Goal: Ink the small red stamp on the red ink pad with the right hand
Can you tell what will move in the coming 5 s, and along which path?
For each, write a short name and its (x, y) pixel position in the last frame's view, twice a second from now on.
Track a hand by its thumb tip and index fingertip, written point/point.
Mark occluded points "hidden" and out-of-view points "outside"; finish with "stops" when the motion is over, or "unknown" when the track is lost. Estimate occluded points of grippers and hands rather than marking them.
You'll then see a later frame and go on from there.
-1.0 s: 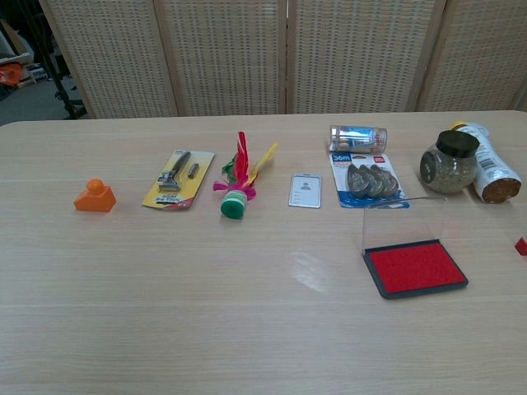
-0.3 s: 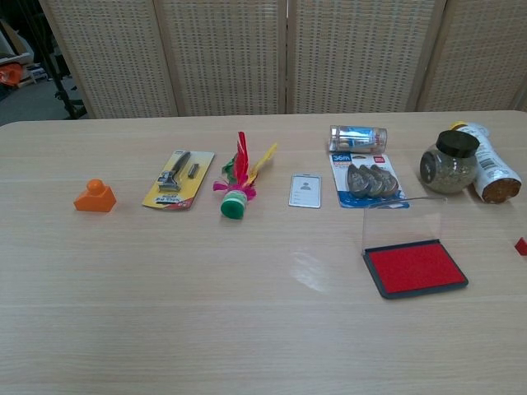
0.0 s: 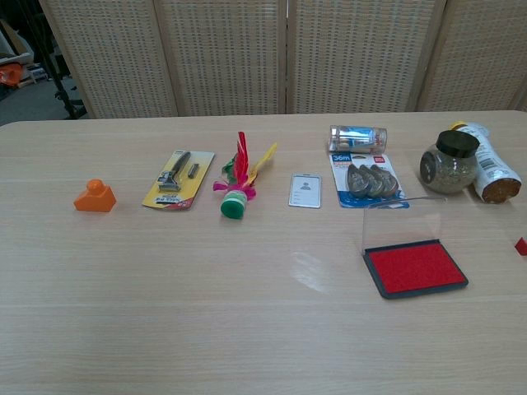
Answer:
small red and white stamp: (525, 239) (525, 239) (525, 239) (525, 239) (525, 239) (525, 237) (525, 227) (498, 224) (447, 234) (425, 250) (422, 258)
right robot hand: outside outside outside outside outside outside outside (515, 216)/(508, 204) (457, 229)/(449, 217) (432, 245)/(425, 234) (427, 256)/(420, 244)

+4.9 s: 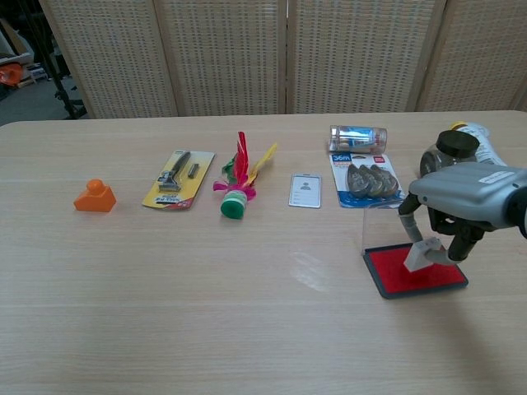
small red and white stamp: (422, 258) (423, 259) (424, 259) (425, 259) (426, 255) (450, 206) (508, 207) (506, 238) (510, 244) (511, 248) (512, 250)
right robot hand: (427, 255)/(420, 244) (427, 258)/(419, 246) (427, 259)/(419, 246) (428, 260)/(420, 248) (430, 256)/(422, 243) (462, 203)/(455, 191) (523, 202)/(516, 189) (520, 235)/(513, 222) (522, 240)/(515, 228) (525, 244)/(518, 230) (525, 244)/(517, 230)

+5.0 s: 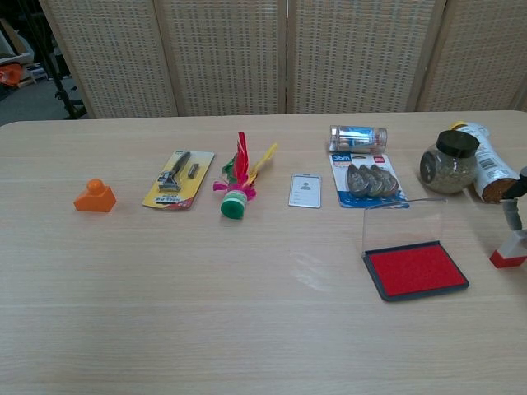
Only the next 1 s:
right robot hand: (525, 244)/(517, 230) (525, 230)/(509, 191) outside

